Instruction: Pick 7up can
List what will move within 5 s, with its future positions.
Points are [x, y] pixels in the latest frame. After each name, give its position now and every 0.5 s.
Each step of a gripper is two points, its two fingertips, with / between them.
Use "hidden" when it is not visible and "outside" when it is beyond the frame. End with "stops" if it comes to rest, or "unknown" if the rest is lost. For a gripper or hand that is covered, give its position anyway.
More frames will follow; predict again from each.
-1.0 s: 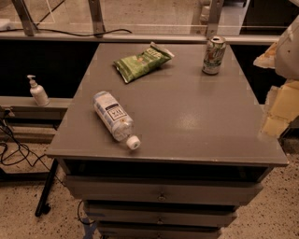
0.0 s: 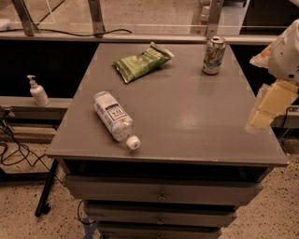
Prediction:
robot gripper: [251, 130]/[251, 61] [240, 117]/[250, 60] [231, 105]/[249, 60] [226, 102]/[246, 59] [213, 93]/[236, 56] [207, 83]/[233, 52] [201, 77]/[229, 51] [200, 69]/[224, 48] [199, 61]/[217, 46] [202, 57]/[208, 49] [205, 57]/[209, 50]

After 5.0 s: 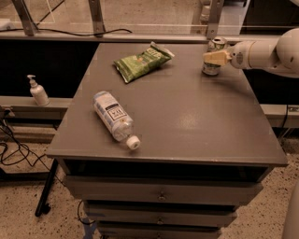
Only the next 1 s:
green and white 7up can: [215, 56] [216, 44] [217, 31]
robot gripper: [205, 57]/[209, 50] [205, 46]/[210, 38] [205, 34]/[210, 25]

